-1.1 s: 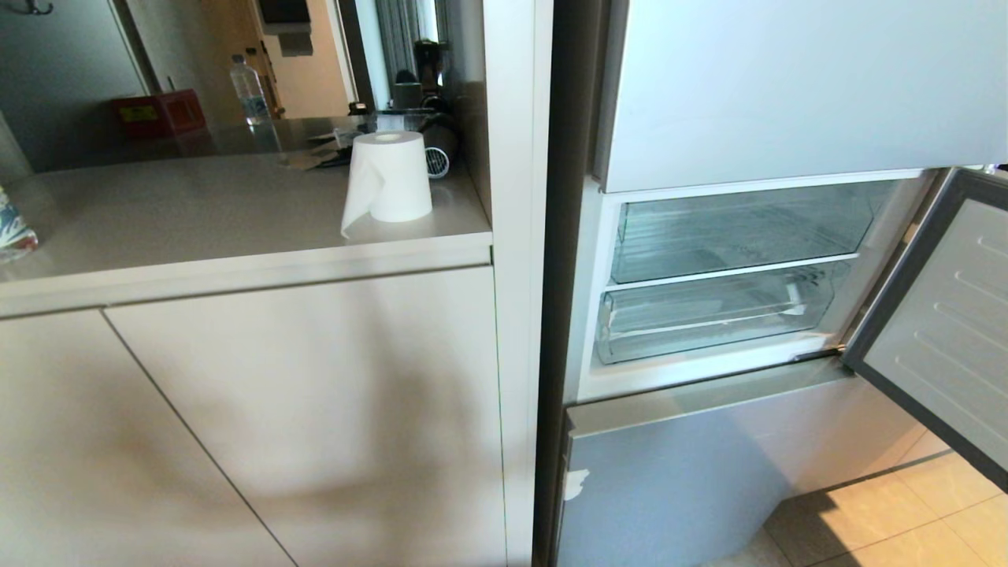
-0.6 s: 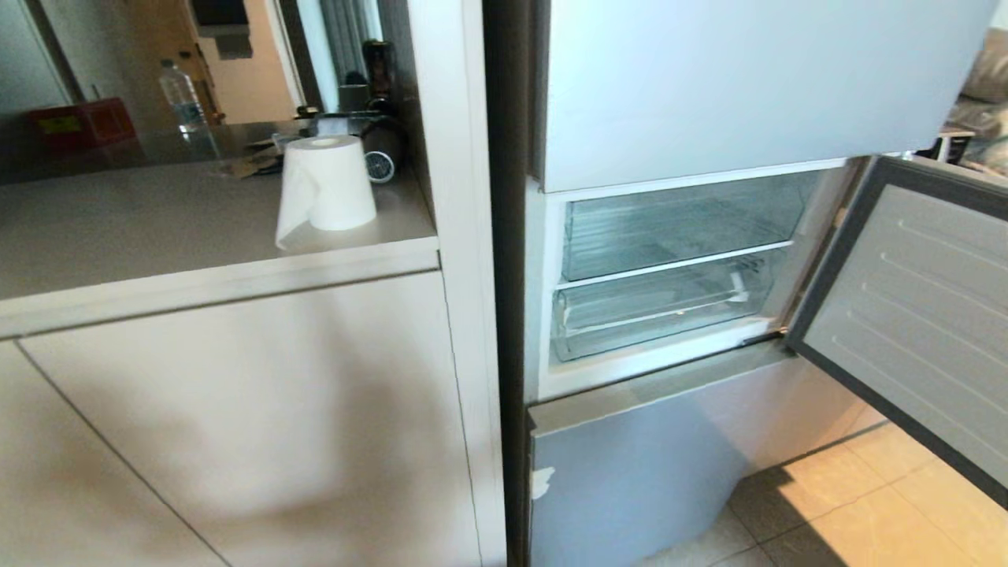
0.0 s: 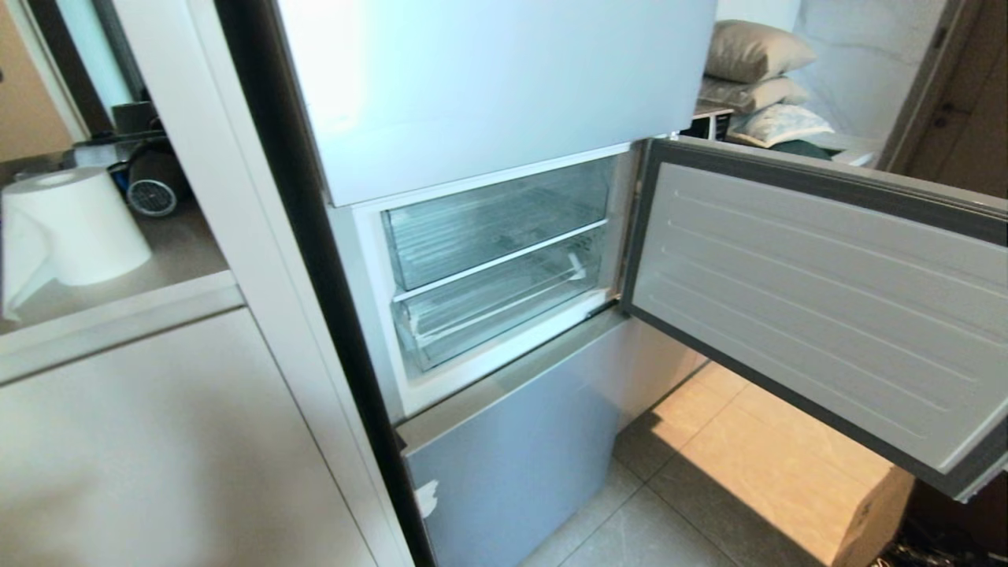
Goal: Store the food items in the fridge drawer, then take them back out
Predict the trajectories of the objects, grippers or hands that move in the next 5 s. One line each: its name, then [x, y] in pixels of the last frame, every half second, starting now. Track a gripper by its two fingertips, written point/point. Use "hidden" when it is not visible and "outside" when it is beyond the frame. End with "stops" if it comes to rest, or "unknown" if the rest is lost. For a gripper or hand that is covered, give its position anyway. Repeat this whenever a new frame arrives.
silver middle fridge door: [828, 296] [804, 290] [799, 288] [799, 288] [799, 288] [799, 288] [799, 288] [799, 288] [799, 288] [799, 288] [800, 305]

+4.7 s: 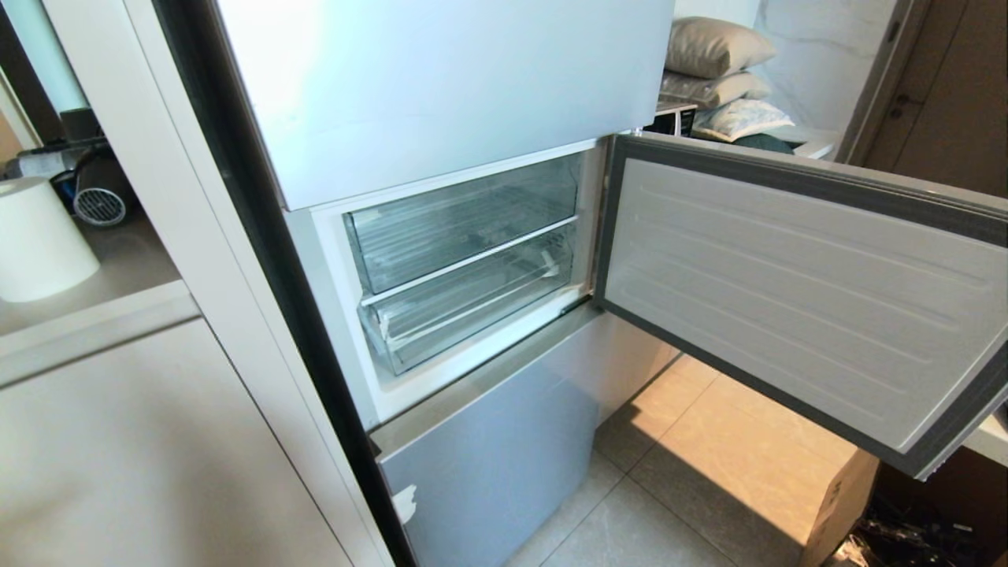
silver middle fridge door: [799, 288] [801, 313] [783, 329] [763, 345] [677, 355] [543, 320] [490, 299] [479, 291] [468, 283] stops
robot's right gripper: outside outside outside [862, 294]/[863, 295] [686, 292]/[687, 292] [578, 270]/[579, 271] [573, 287]/[573, 287] [577, 305]/[578, 305] [815, 406]/[816, 405] outside outside

